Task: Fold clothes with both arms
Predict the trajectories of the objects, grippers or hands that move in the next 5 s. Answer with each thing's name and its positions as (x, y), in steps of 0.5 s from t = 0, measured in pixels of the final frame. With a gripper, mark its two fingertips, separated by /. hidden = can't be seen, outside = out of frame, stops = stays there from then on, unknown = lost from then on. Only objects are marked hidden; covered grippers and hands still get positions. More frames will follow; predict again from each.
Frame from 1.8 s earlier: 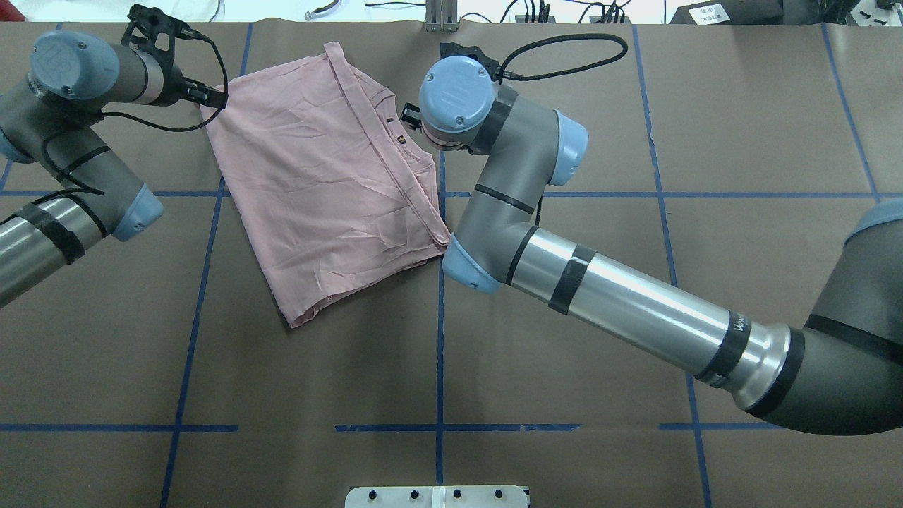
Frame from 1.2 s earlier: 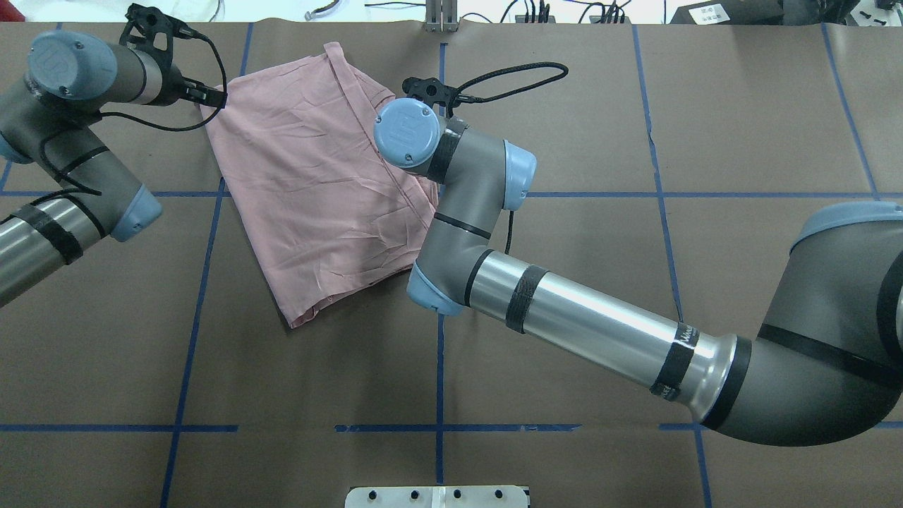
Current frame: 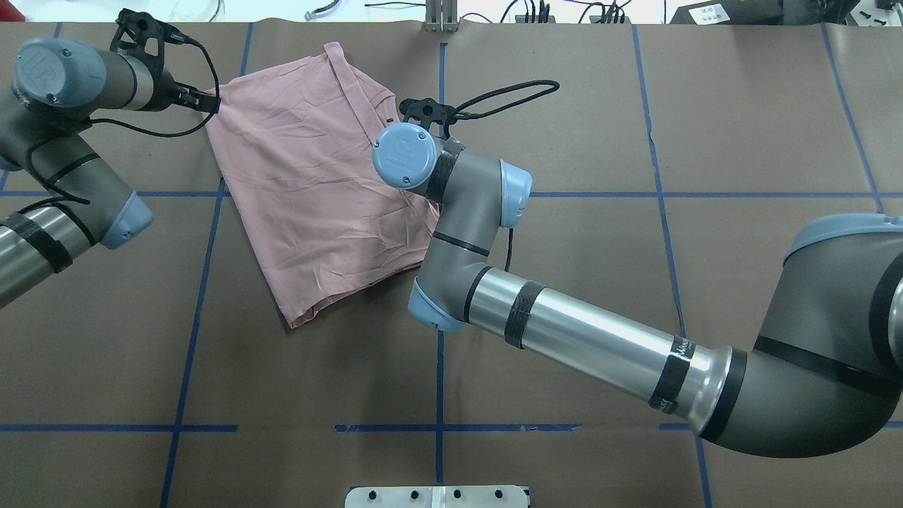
pink shirt: (327, 183) (360, 204) (392, 224) (425, 245) stops
robot's left gripper: (170, 85)/(217, 103) (170, 85)/(217, 102) (173, 83)/(219, 101) (176, 83)/(222, 101) (179, 84)/(226, 101) (211, 141)/(257, 149) (268, 270)/(314, 268) (295, 371)/(344, 362) (316, 382)/(349, 376) stops
robot's right gripper: (423, 178)/(434, 180) (422, 178)/(423, 178) (475, 208)/(476, 208) (518, 284)/(519, 284) (517, 301)/(532, 302) (535, 316)/(586, 317) (545, 317)/(597, 320) stops

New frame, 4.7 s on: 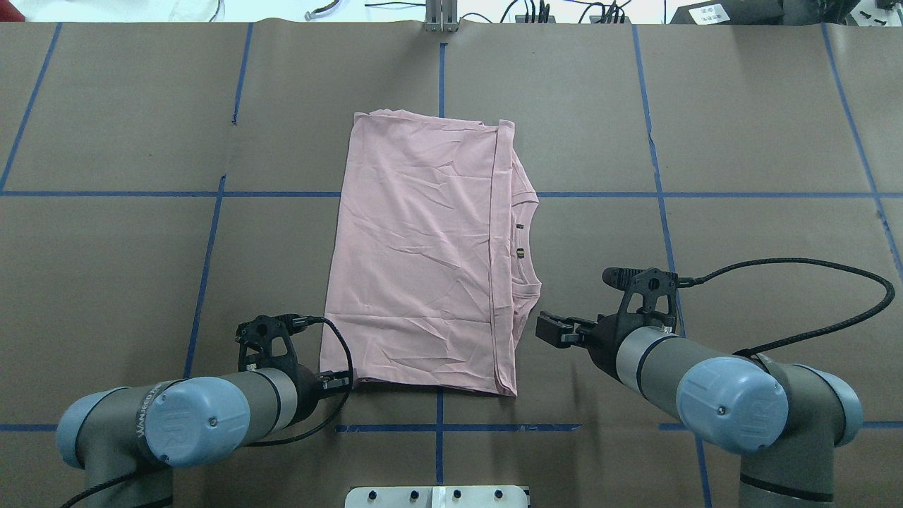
robot's left gripper: (318, 382)/(351, 376) (317, 382)/(350, 376) (320, 380)/(347, 375) (317, 373)/(348, 368) (313, 367)/(345, 362) (314, 369)/(345, 364) (321, 370)/(346, 366) (336, 367)/(336, 367) stops
robot's right gripper: (542, 317)/(595, 320) (543, 317)/(596, 320) (543, 317)/(596, 320) (542, 317)/(595, 320) (542, 317)/(595, 320) (542, 317)/(595, 320) (544, 317)/(597, 320) (543, 318)/(595, 322) (497, 321)/(547, 339) (477, 340)/(525, 359) (462, 346)/(506, 363)

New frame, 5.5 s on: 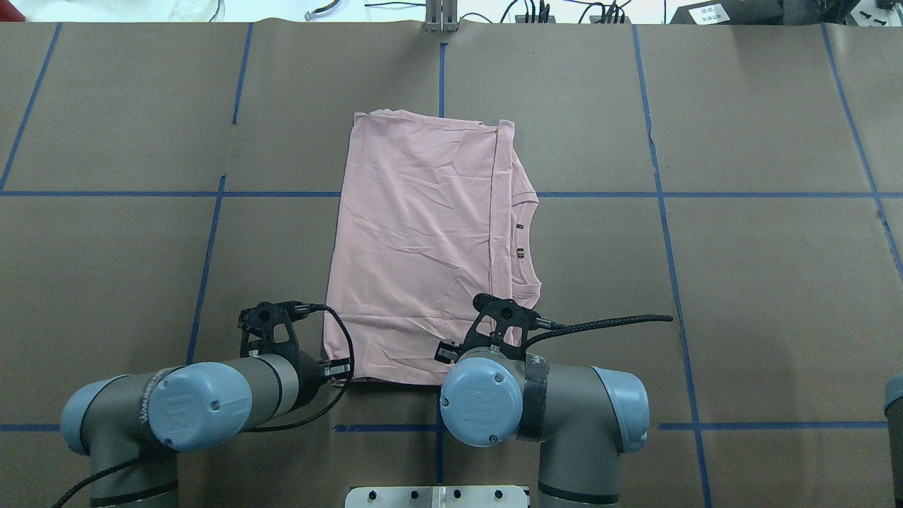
pink shirt: (427, 251) (427, 251) (427, 251) (427, 251) (427, 251) (428, 251) (430, 251) (432, 274) (433, 295) stops
robot's left gripper: (336, 365)/(337, 365) (336, 365)/(337, 365) (336, 365)/(337, 365) (336, 365)/(337, 365) (336, 365)/(337, 365) (336, 366)/(337, 366) (338, 366)/(339, 366) (339, 375)/(340, 375) (311, 400)/(312, 400) (323, 361)/(324, 361) (324, 293)/(325, 293)
robot's right gripper: (465, 352)/(505, 367) (464, 363)/(504, 377) (466, 365)/(503, 378) (470, 366)/(495, 376) (470, 364)/(494, 375) (481, 365)/(483, 366) (481, 363)/(483, 363) (500, 363)/(501, 364) (530, 388)/(532, 388) (523, 361)/(524, 362) (506, 287)/(508, 288)

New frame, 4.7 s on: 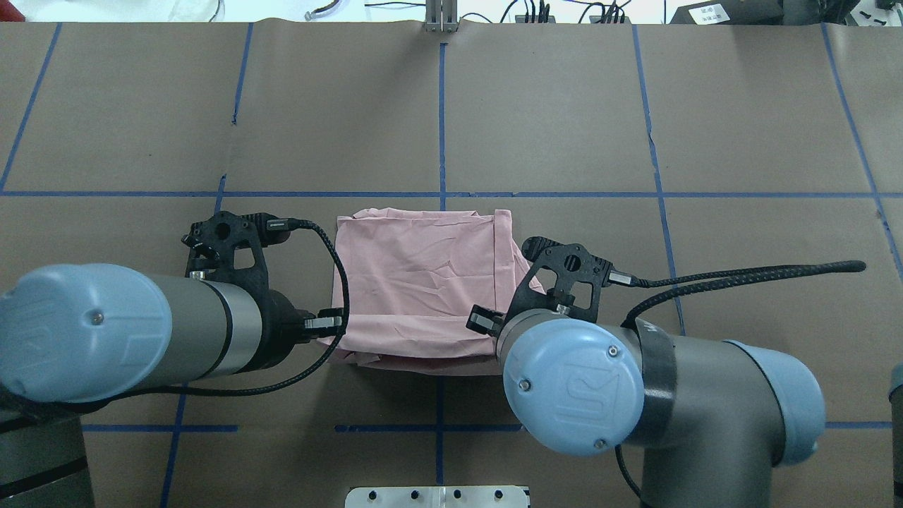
pink shirt: (435, 292) (437, 288) (436, 285) (434, 280) (433, 270) stops
robot's left gripper: (324, 328)/(325, 328) (331, 275)/(332, 275) (338, 246)/(339, 246) (345, 224)/(345, 224) (307, 171)/(334, 173) (280, 158)/(330, 164) (233, 157)/(287, 172) (101, 113)/(156, 139) outside/(26, 150) outside outside
robot's right gripper: (515, 329)/(517, 330) (502, 268)/(504, 268) (488, 244)/(489, 244) (482, 224)/(483, 224) (478, 179)/(506, 184) (479, 164)/(531, 167) (559, 160)/(615, 158) (723, 160)/(782, 148) (861, 203)/outside outside outside

